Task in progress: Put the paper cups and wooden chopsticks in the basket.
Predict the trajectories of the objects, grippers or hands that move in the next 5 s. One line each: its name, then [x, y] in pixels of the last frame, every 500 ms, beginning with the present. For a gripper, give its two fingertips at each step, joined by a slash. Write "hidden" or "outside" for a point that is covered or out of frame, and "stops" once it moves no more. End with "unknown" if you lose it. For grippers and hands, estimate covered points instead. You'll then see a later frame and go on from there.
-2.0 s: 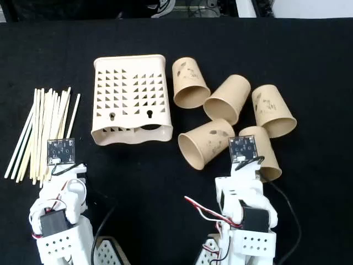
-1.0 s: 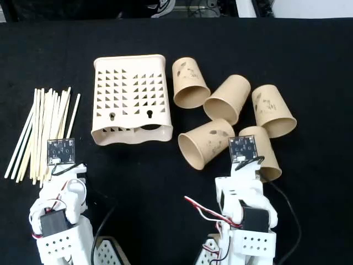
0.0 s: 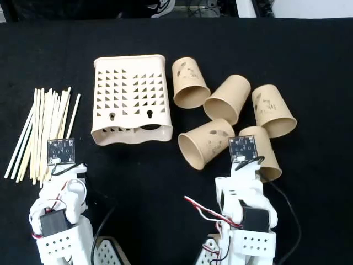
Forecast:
beige plastic basket: [131, 99] [131, 99] [131, 99] [131, 99] [131, 99] [131, 99] [131, 99] [131, 99] [132, 109] [132, 120] [133, 131]
left gripper: [65, 166]/[71, 166] [65, 166]/[71, 166] [67, 165]/[72, 165] [76, 164]/[82, 164] [72, 151]/[97, 150] [72, 141]/[106, 140] [77, 135]/[109, 135] [83, 129]/[111, 130] [83, 123]/[106, 124] [82, 118]/[98, 118] [82, 113]/[91, 112]

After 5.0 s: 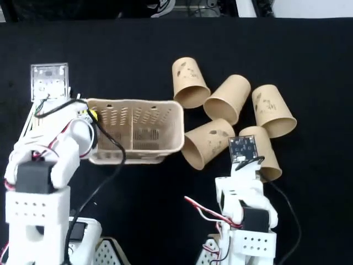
brown paper cup: [206, 144] [206, 144] [206, 144] [206, 144] [206, 144] [206, 144] [209, 143] [214, 143] [219, 142] [187, 127] [154, 113]
left gripper: [82, 113]/[91, 112] [50, 115]/[79, 111] [19, 117]/[66, 110] [31, 142]/[60, 138] [43, 166]/[54, 167] [47, 167]/[56, 168] [49, 167]/[57, 168] stops
right gripper: [236, 165]/[243, 164] [236, 165]/[243, 164] [236, 165]/[243, 164] [232, 165]/[240, 163] [229, 165]/[238, 161] [203, 161]/[220, 145] [204, 154]/[221, 137] [222, 146]/[235, 135] [241, 137]/[250, 132] [209, 114]/[216, 110] [178, 94]/[191, 85]

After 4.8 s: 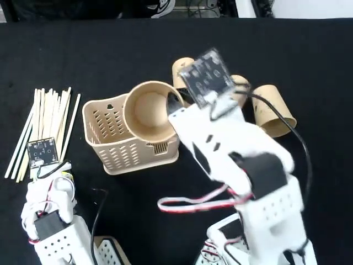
brown paper cup: [227, 100] [227, 100] [227, 100] [227, 100] [221, 100] [225, 100] [222, 102] [182, 112] [161, 117] [159, 115] [157, 112]
brown paper cup: [190, 83] [190, 83] [190, 83] [190, 83] [185, 83] [181, 83] [177, 83] stops
right gripper: [170, 93]/[176, 89] [191, 96]/[212, 79] [212, 98]/[247, 68] [219, 106]/[247, 85] [219, 103]/[235, 90] [232, 97]/[241, 90] [236, 93]/[243, 89] [195, 96]/[203, 90] [173, 100]/[181, 95] [172, 103]/[202, 79] [168, 102]/[216, 63]

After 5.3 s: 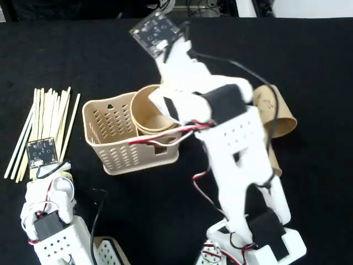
brown paper cup: [177, 83] [177, 83] [177, 83] [177, 83] [188, 88] [203, 94] [208, 100] [181, 105] [153, 111] [152, 111] [152, 114]
right gripper: [164, 103]/[193, 83] [194, 97]/[218, 73] [194, 103]/[208, 73] [186, 99]/[199, 81] [200, 97]/[211, 85] [219, 96]/[228, 89] [229, 95]/[235, 91] [200, 95]/[207, 90] [172, 95]/[179, 89] [167, 94]/[174, 91] [158, 97]/[167, 88]

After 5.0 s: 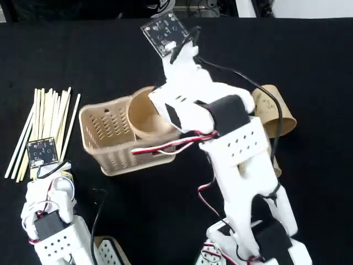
brown paper cup: [153, 119] [153, 117] [153, 116] [153, 116] [153, 116] [153, 116] [153, 116] [153, 116] [153, 116] [154, 121] [156, 125]
brown paper cup: [153, 116] [152, 114] [152, 113] [152, 113] [152, 113] [152, 113] [152, 113] [152, 113] [152, 113] [154, 118] [155, 124]
brown paper cup: [152, 114] [152, 113] [152, 112] [152, 112] [152, 112] [152, 112] [152, 112] [152, 112] [152, 112] [154, 117] [155, 123]
brown paper cup: [259, 155] [259, 155] [255, 157] [247, 160] [239, 164] [234, 151] [198, 115] [159, 111] [150, 110] [153, 115] [155, 121]
right gripper: [158, 97]/[167, 88] [211, 121]/[228, 107] [243, 141]/[264, 124] [243, 155]/[264, 140] [243, 168]/[263, 157] [246, 152]/[256, 147] [215, 102]/[223, 97] [173, 93]/[182, 89] [164, 93]/[172, 89] [163, 97]/[174, 89] [183, 106]/[198, 93]

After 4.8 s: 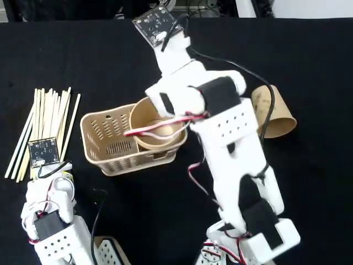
brown paper cup: [156, 127] [155, 123] [153, 118] stops
brown paper cup: [156, 126] [154, 121] [153, 115] stops
brown paper cup: [156, 125] [154, 119] [153, 114] stops
brown paper cup: [156, 123] [154, 118] [152, 112] stops
brown paper cup: [273, 112] [273, 112] [273, 112] [271, 112] [267, 112] [264, 113] [202, 121] [161, 116] [155, 95] [149, 92] [149, 102]
right gripper: [164, 103]/[179, 91] [211, 110]/[227, 96] [258, 118]/[276, 100] [278, 118]/[294, 104] [279, 115]/[291, 107] [280, 111]/[288, 110] [220, 106]/[227, 102] [178, 96]/[186, 91] [175, 76]/[183, 71] [166, 73]/[174, 70] [160, 79]/[178, 69]

